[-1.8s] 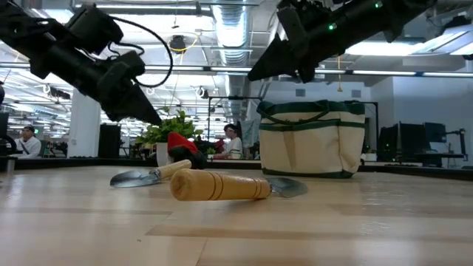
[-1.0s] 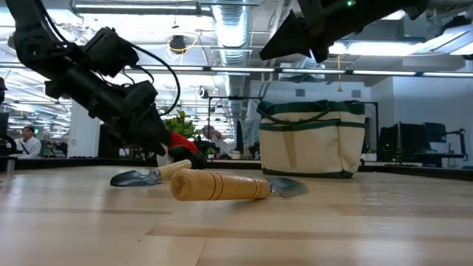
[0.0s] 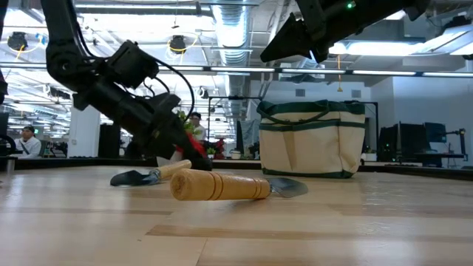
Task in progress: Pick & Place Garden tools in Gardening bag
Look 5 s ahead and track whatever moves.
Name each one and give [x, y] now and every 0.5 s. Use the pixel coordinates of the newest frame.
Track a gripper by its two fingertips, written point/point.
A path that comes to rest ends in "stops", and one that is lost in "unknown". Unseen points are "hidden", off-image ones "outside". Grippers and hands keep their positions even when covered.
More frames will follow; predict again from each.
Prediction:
red and black gardening glove: [191, 151] [192, 151] [194, 107] [197, 67] [205, 45] [217, 48] [222, 51] [224, 53] [228, 46] stops
robot's left gripper: [185, 161]/[194, 152] [187, 161]/[189, 159] [195, 123]/[195, 123] [187, 45]/[187, 45] [195, 21]/[195, 21] [212, 29]/[212, 29] [214, 31]/[214, 31] [215, 32]/[215, 32] [224, 29]/[224, 29] [235, 24]/[235, 24] [234, 21]/[234, 21]
robot's right gripper: [261, 57]/[261, 57] [261, 57]/[261, 57] [262, 61]/[262, 61] [282, 50]/[282, 50] [284, 45]/[284, 45] [278, 37]/[278, 37] [263, 30]/[265, 35] [256, 21]/[263, 43] [256, 21]/[261, 39] [257, 24]/[262, 41] [259, 32]/[264, 48]

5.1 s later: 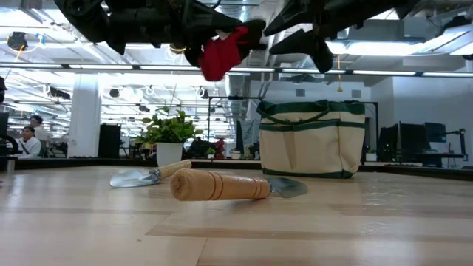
red and black gardening glove: [229, 49] [237, 44] [236, 43] [235, 41] [233, 40] [233, 39] [239, 43] [258, 53] [292, 63] [297, 102] hidden
robot's left gripper: [234, 21]/[234, 21] [233, 19]/[233, 19] [233, 16]/[233, 16] [233, 11]/[233, 11] [233, 10]/[233, 10] [234, 12]/[233, 10] [236, 17]/[232, 5] [236, 27]/[233, 14] [235, 31]/[233, 18] stops
robot's right gripper: [263, 33]/[268, 49] [269, 22]/[273, 39] [261, 20]/[265, 37] [260, 18]/[263, 33] [262, 27]/[262, 28] [262, 26]/[262, 26] [262, 26]/[262, 26] [271, 34]/[271, 34] [304, 34]/[304, 34] [304, 76]/[304, 76] [304, 107]/[304, 107]

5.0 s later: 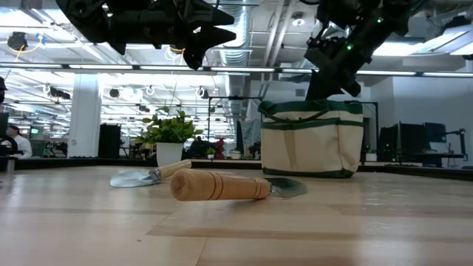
trowel with wooden handle: [152, 174] [152, 174] [152, 174] [152, 174] [152, 174] [152, 174] [152, 174] [152, 174] [152, 174] [157, 174] [162, 174]
robot's left gripper: [235, 32]/[233, 19] [235, 33]/[233, 19] [233, 22]/[229, 14] [187, 17]/[186, 16] [136, 40]/[136, 40] [137, 84]/[137, 83] [153, 127]/[153, 127] [181, 153]/[181, 153] [173, 158]/[173, 158] [169, 163]/[169, 163] [185, 169]/[185, 169]
robot's right gripper: [304, 107]/[304, 107] [304, 82]/[309, 86] [313, 37]/[314, 41] [298, 26]/[298, 26] [268, 38]/[268, 38] [258, 45]/[258, 45] [257, 44]/[257, 44] [264, 22]/[264, 22] [270, 26]/[270, 26] [273, 20]/[273, 20] [274, 18]/[274, 18]

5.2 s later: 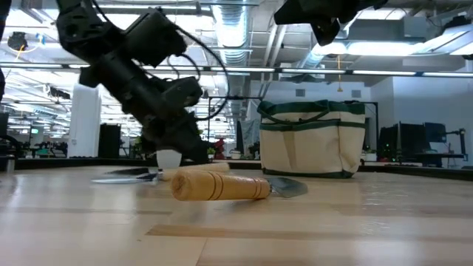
trowel with wooden handle: [164, 174] [171, 174] [174, 173] [174, 173] [174, 173] [174, 173] [171, 174] [160, 172] stops
robot's left gripper: [208, 162]/[208, 162] [209, 127]/[209, 126] [165, 77]/[165, 77] [142, 63]/[142, 63] [137, 58]/[137, 58] [137, 58]/[137, 57] [137, 57]/[137, 57] [138, 56]/[137, 56] [115, 129]/[115, 129] [128, 152]/[128, 152] [133, 135]/[133, 135]
robot's right gripper: [274, 18]/[274, 18] [281, 37]/[281, 37] [238, 87]/[238, 87] [196, 113]/[196, 113] [200, 133]/[207, 139] [206, 139]/[214, 147] [205, 162]/[214, 167] [193, 167]/[202, 173] [183, 121]/[185, 123] [198, 100]/[198, 100] [211, 66]/[211, 66]

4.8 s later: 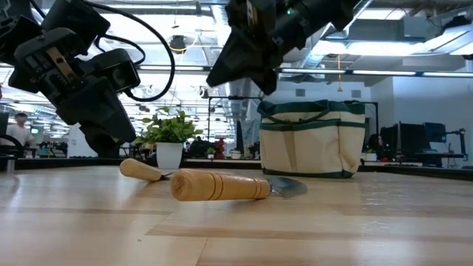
trowel with wooden handle: [157, 172] [157, 172] [157, 172] [169, 173] [178, 171] stops
robot's left gripper: [133, 138]/[133, 137] [125, 134]/[125, 133] [125, 147]/[125, 147] [162, 179]/[162, 179] [192, 177]/[192, 177] [187, 177]/[186, 177] [178, 180]/[177, 180] [176, 177]/[176, 177] [169, 95]/[169, 95] [145, 131]/[145, 131] [148, 130]/[148, 130]
robot's right gripper: [206, 79]/[206, 79] [219, 65]/[219, 65] [225, 75]/[225, 75] [224, 74]/[224, 74] [231, 80]/[231, 80] [232, 84]/[232, 84] [227, 109]/[227, 109] [226, 113]/[226, 113] [218, 109]/[218, 109] [214, 104]/[214, 104] [212, 104]/[212, 104]

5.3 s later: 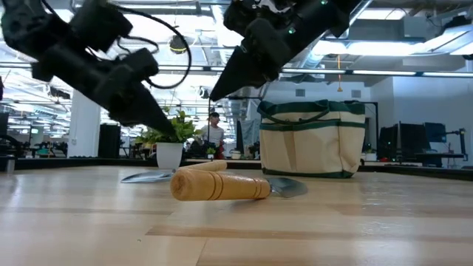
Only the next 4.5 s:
robot's left gripper: [175, 132]/[175, 132] [199, 149]/[199, 149] [208, 162]/[208, 162] [213, 157]/[213, 156] [205, 167]/[205, 167] [206, 167]/[206, 167] [206, 165]/[206, 165] [215, 134]/[215, 134] [172, 78]/[172, 78] [145, 90]/[145, 89]
robot's right gripper: [210, 96]/[210, 96] [230, 67]/[230, 67] [241, 68]/[241, 68] [240, 68]/[240, 68] [240, 69]/[240, 69] [240, 70]/[240, 70] [240, 70]/[240, 70] [239, 73]/[239, 73] [226, 100]/[226, 100] [211, 138]/[211, 138]

